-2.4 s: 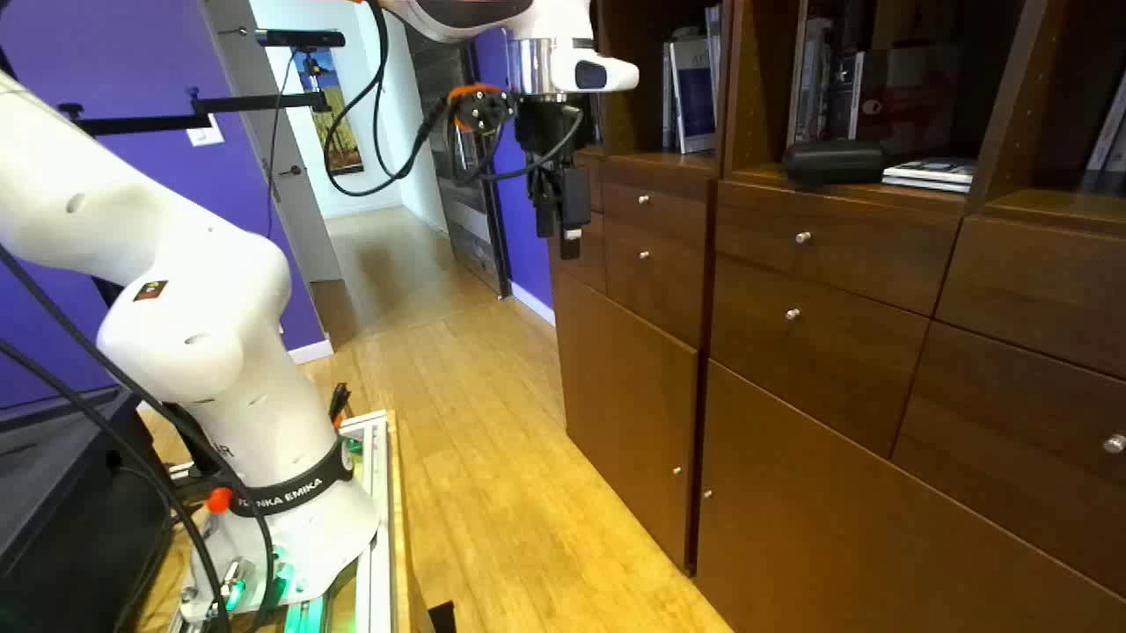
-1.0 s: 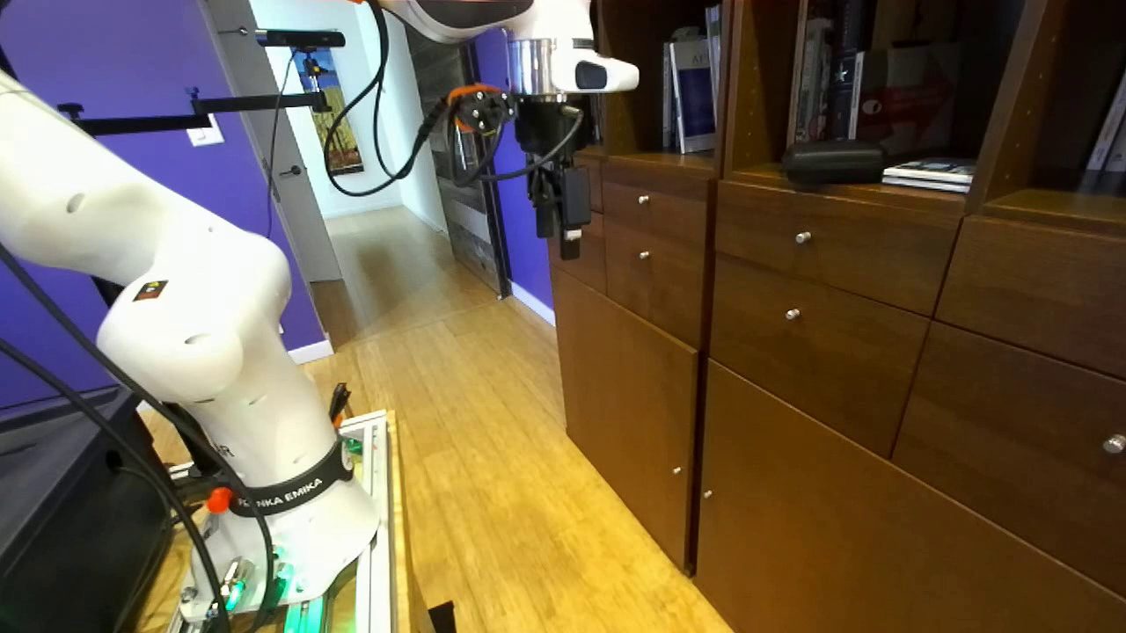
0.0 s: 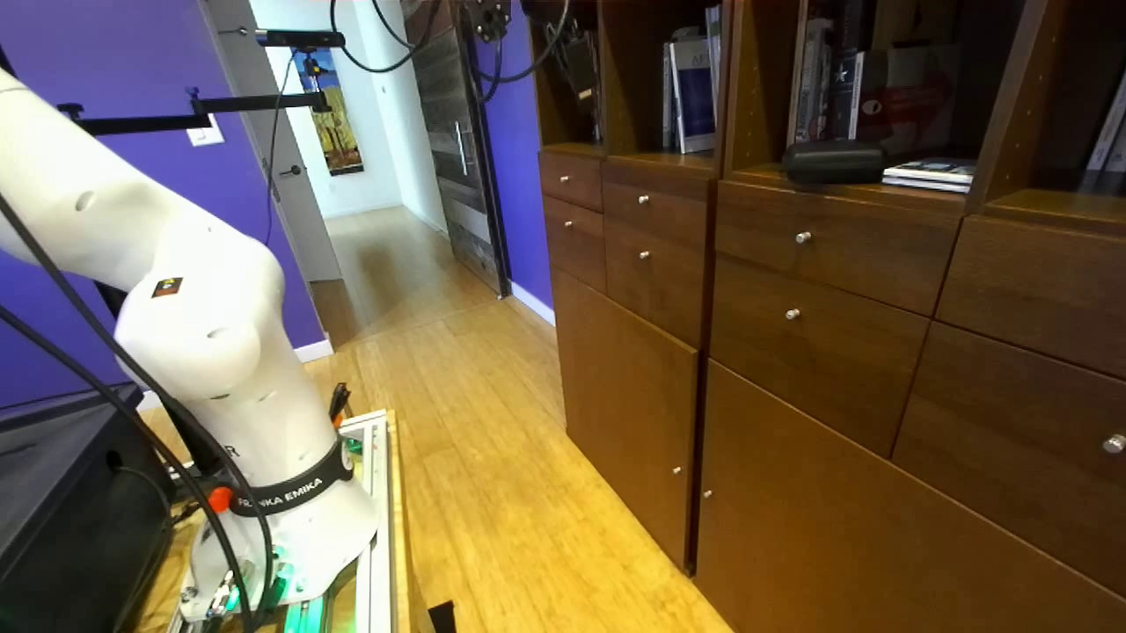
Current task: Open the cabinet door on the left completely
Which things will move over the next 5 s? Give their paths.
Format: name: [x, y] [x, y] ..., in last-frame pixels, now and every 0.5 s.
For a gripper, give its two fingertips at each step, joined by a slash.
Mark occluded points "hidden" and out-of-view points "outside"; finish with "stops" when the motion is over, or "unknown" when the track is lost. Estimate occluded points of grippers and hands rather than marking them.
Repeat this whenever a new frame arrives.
gripper: [588, 109]/[572, 79] [623, 50]/[616, 5] outside outside outside outside outside outside outside outside outside

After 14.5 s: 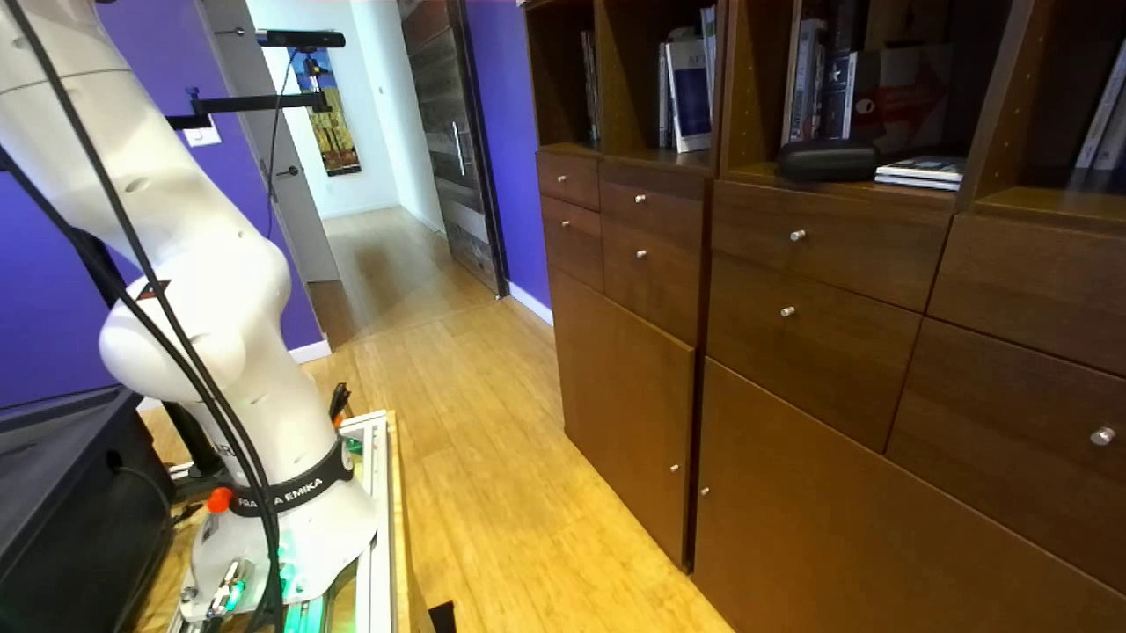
cabinet door with light-coloured edge: [521, 2] [521, 2] [521, 2] [521, 2] [520, 2] [519, 2] [517, 2] [511, 2] [506, 2] [499, 2] [487, 2]

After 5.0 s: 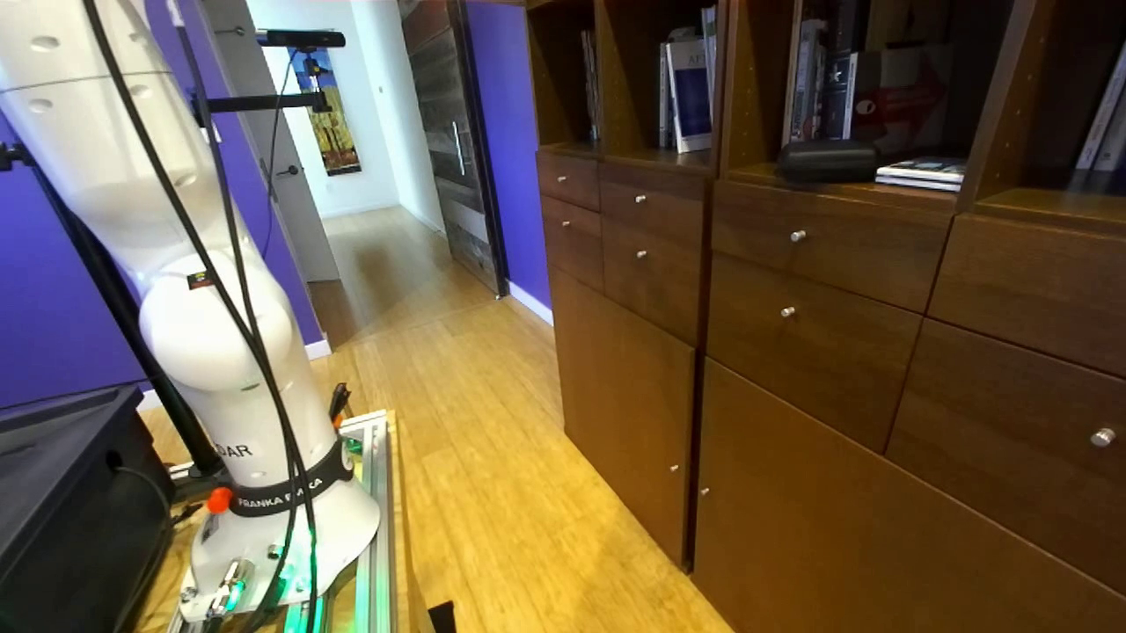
cabinet door with light-coloured edge: [487, 2] [476, 2] [466, 2] [458, 2] [453, 2] stops

